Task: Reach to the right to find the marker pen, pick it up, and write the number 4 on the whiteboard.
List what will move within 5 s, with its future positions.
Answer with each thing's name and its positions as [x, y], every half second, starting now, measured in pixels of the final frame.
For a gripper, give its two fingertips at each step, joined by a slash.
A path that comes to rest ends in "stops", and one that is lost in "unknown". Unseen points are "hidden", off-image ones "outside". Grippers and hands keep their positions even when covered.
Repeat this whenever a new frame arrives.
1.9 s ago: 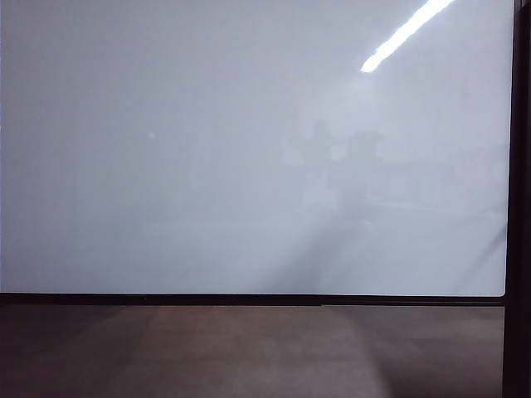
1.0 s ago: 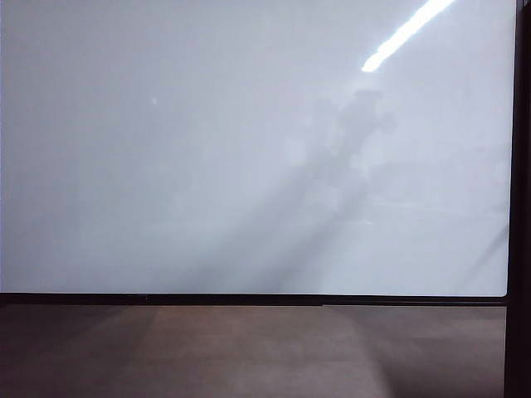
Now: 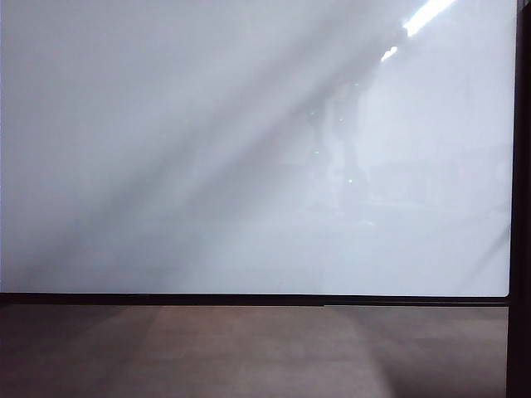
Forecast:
left gripper: outside outside outside outside [307, 63]/[311, 57] [307, 69]/[311, 63] [307, 76]/[311, 70] [306, 81]/[310, 75] [307, 83]/[311, 77] [304, 78]/[309, 72] outside

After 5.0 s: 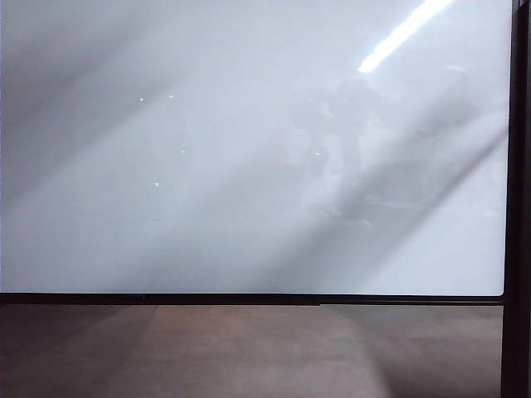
marker pen: hidden hidden hidden [366, 3] [368, 4] [373, 5] [377, 23] [375, 36] [371, 47] [368, 57] [364, 62]
right gripper: outside outside outside outside outside outside [379, 16]/[388, 18] [377, 26]/[386, 28] [373, 38]/[382, 41] [370, 48]/[379, 51] [366, 55]/[375, 57]

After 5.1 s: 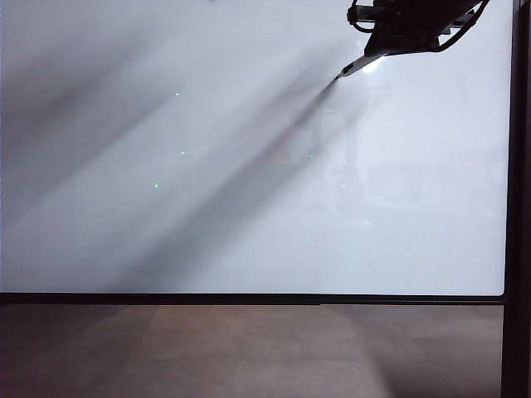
marker pen: [363, 63] [363, 72] [363, 85] [367, 88] [382, 87] [396, 84] [395, 59] [391, 45] [386, 46] [385, 51] [383, 58]
right gripper: [365, 56]/[374, 58] [364, 67]/[373, 68] [364, 79]/[373, 81] [368, 82]/[377, 84] [382, 80]/[391, 82] [396, 77]/[405, 79] [396, 50]/[405, 53] [393, 35]/[402, 38] [388, 37]/[397, 40] [387, 42]/[396, 45] [385, 50]/[394, 52]

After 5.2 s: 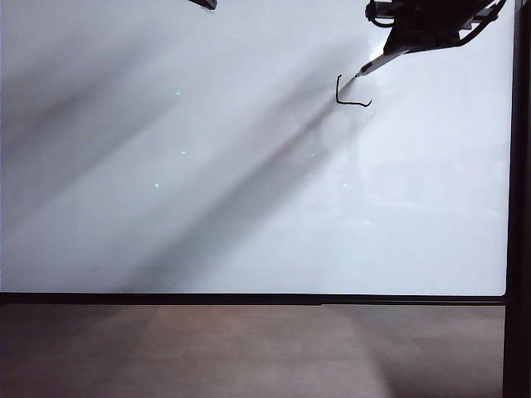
marker pen: [382, 61] [380, 67] [381, 83] [379, 102] [378, 110] [379, 113] [380, 115] hidden hidden hidden hidden
right gripper: [384, 53]/[393, 56] [381, 60]/[390, 62] [381, 76]/[391, 78] [380, 95]/[389, 96] [379, 103]/[388, 105] [380, 106]/[389, 108] [380, 108]/[390, 109] outside outside outside outside

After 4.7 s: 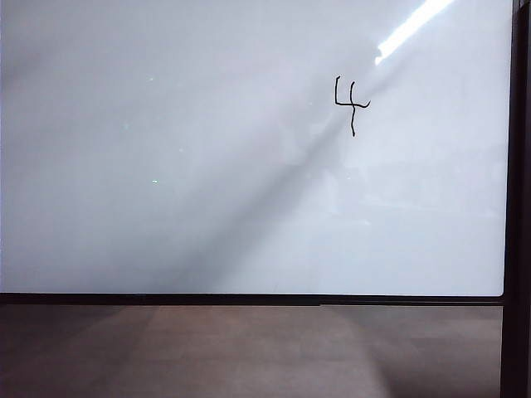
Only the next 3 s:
marker pen: hidden [519, 17] [520, 154] [522, 195] [524, 222] hidden hidden
left gripper: outside [14, 7]/[18, 2] [46, 166]/[50, 156] [35, 161]/[38, 150] outside outside outside

